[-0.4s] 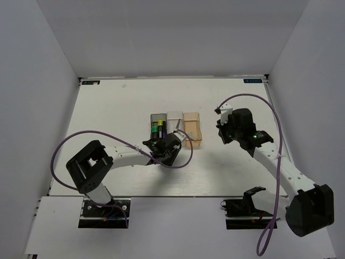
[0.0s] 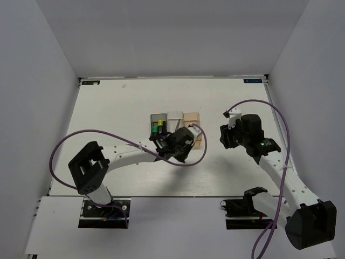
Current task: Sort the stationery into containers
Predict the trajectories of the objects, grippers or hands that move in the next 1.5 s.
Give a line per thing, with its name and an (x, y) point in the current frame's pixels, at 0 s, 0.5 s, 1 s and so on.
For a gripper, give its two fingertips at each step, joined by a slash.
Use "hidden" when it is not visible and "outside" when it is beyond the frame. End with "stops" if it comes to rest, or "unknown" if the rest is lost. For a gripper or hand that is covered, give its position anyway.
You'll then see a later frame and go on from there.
robot's left gripper: (184, 154)/(186, 155) (196, 116)/(198, 117) (189, 123)/(199, 126) (186, 126)/(195, 128)
robot's right gripper: (221, 139)/(227, 136) (229, 136)/(229, 136) (224, 139)/(237, 135) (223, 139)/(238, 134)

